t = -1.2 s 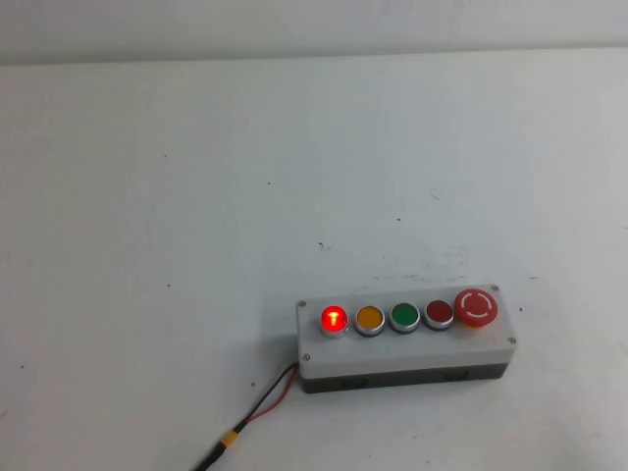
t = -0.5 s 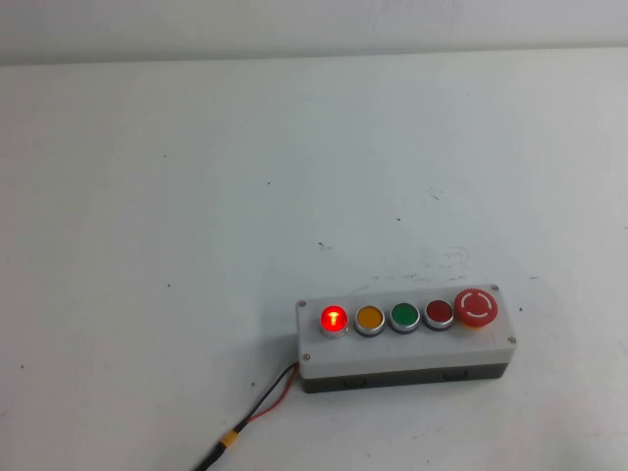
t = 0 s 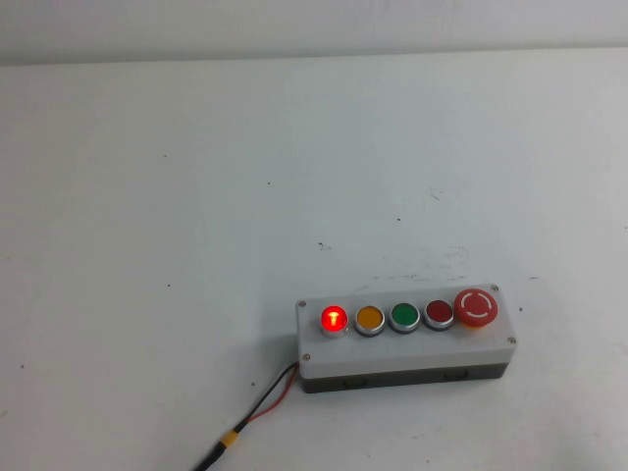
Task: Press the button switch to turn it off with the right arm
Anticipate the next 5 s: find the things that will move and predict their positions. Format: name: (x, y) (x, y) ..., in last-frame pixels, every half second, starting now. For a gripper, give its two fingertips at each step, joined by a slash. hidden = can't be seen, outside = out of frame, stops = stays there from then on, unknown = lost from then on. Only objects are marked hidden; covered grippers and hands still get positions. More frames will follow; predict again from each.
robot's right gripper: outside outside outside outside outside (436, 338)/(436, 338) (327, 316)/(327, 316) (329, 312)/(329, 311) (332, 299)/(332, 299) (431, 296)/(431, 296) (516, 350)/(516, 350)

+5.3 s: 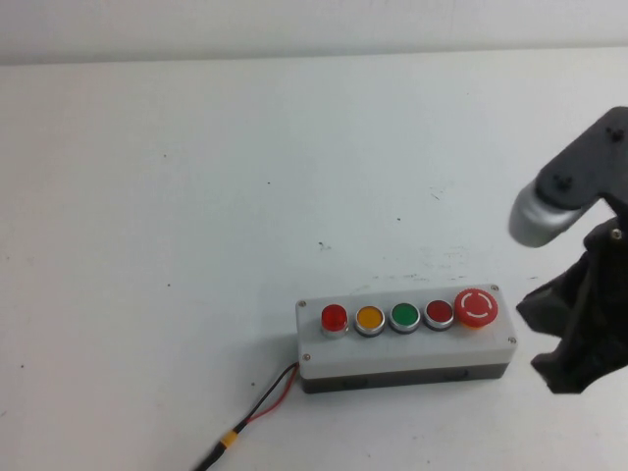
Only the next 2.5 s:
robot's right gripper: (529, 314)/(529, 314) outside outside outside stops

